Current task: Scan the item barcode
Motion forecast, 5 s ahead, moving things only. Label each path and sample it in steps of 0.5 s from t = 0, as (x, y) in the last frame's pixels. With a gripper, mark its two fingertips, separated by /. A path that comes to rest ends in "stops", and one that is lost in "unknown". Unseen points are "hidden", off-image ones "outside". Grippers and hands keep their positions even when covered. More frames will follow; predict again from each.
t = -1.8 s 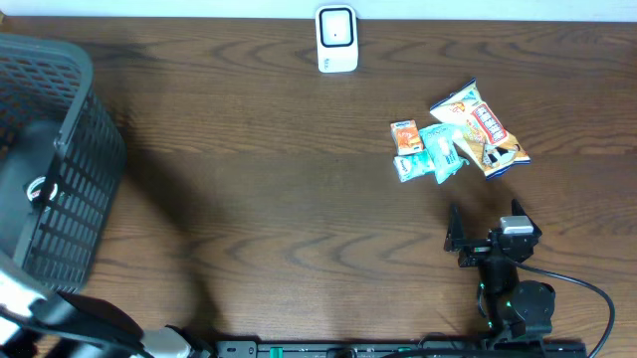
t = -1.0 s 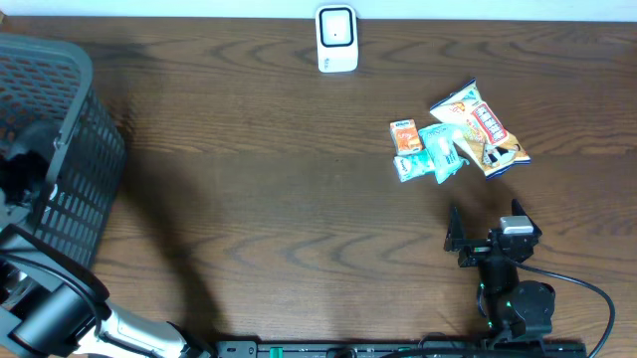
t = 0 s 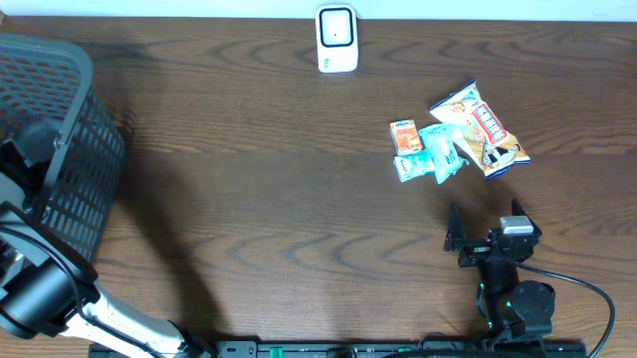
small black box with round logo: hidden hidden hidden hidden (332, 101) (377, 141) stops
robot's left gripper: (26, 196)/(60, 180) (24, 202)/(53, 184) outside (124, 31)/(146, 13) (330, 94)/(359, 93) (351, 115)/(393, 119) (244, 120)/(293, 116) (204, 152)/(254, 146) stops

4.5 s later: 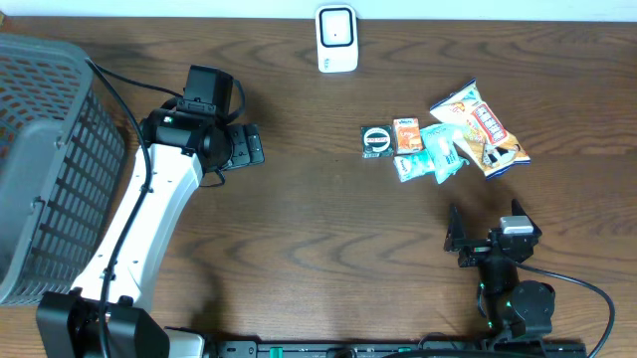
robot's right gripper: (455, 205)/(510, 201) (455, 205)/(510, 201) (450, 204)/(505, 198) (462, 211)/(524, 189) (495, 137)/(576, 120) (432, 79)/(489, 53) (407, 134)/(449, 114) (406, 134)/(447, 113) (410, 111)/(453, 96) (418, 77)/(464, 79) (455, 91)/(503, 96)

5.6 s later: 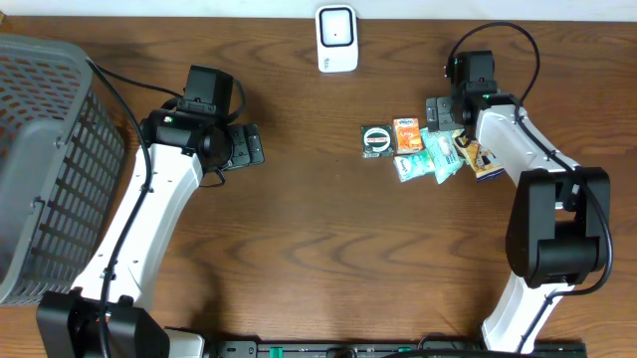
yellow snack bag: (478, 133) (473, 138) (475, 147) (454, 120) (424, 114) (349, 156) (314, 191) stops
small teal tissue pack: (413, 166) (413, 166) (407, 168) (397, 167) stops
teal wipes pouch: (443, 152) (443, 159) (440, 167) (427, 165) (445, 170) stops
robot's right gripper: (437, 112)/(482, 106) (432, 123)/(474, 114) (457, 127)/(469, 125) (439, 100)/(444, 100) (409, 96)/(411, 97) (333, 141)/(334, 142) (345, 134)/(353, 141) (334, 140)/(350, 142) (312, 169)/(340, 156) (286, 212)/(315, 190) (299, 221)/(327, 197)

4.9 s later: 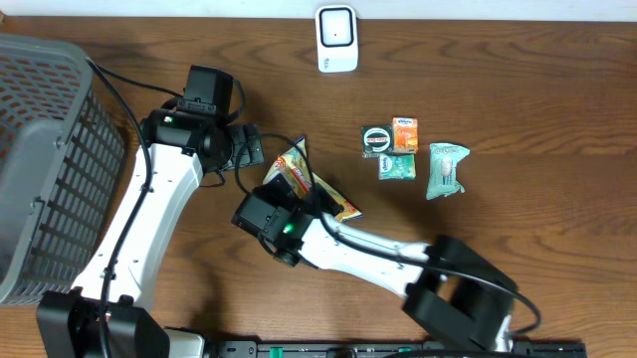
yellow snack bag: (312, 195) (305, 185) (316, 150) (329, 170) (344, 176) stops
robot's right gripper: (294, 220)/(324, 195) (320, 206)/(320, 206) (327, 167)/(327, 167) (331, 196)/(334, 197) (359, 152)/(383, 151) (342, 161)/(342, 161) (368, 185)/(368, 185) (331, 138)/(331, 138) (333, 158)/(333, 158) (339, 139)/(341, 138) (361, 205)/(361, 205)

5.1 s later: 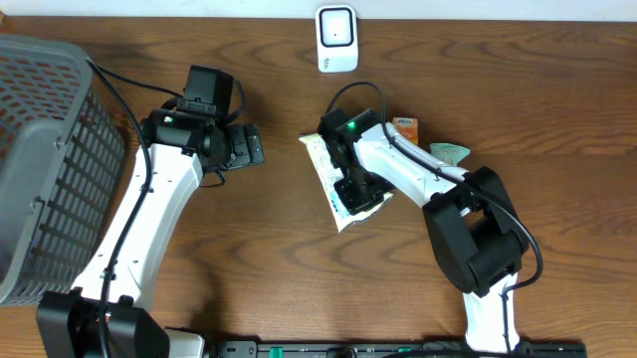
yellow snack bag: (342, 177) (344, 178) (344, 178) (344, 178) (344, 178) (345, 179) (347, 179) (348, 181) (358, 186) (354, 183) (351, 182)
robot's right gripper: (367, 209)/(367, 209) (354, 147)/(355, 146) (322, 141)/(329, 138) (329, 133)/(344, 127) (337, 166)/(350, 160) (362, 211)/(363, 210) (341, 155)/(341, 155) (364, 189)/(364, 189) (346, 143)/(353, 141) (327, 160)/(332, 159) (309, 128)/(314, 126)

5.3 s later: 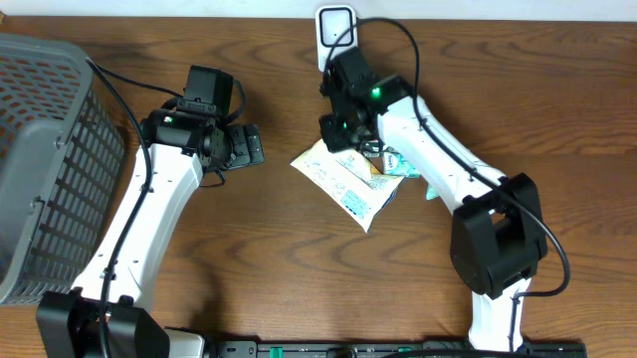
yellow snack bag: (348, 182) (345, 179) (343, 177) (332, 165) (329, 162) (329, 162) (329, 162) (329, 162) (327, 162) (324, 158) (327, 154)
robot's right gripper: (332, 143)/(337, 142) (324, 129)/(329, 128) (340, 133)/(340, 133) (313, 149)/(313, 149) (317, 127)/(331, 124) (337, 164)/(380, 153) (374, 150)/(422, 143) (359, 178)/(395, 182) (334, 167)/(364, 181) (343, 174)/(344, 175) (368, 133)/(368, 133)

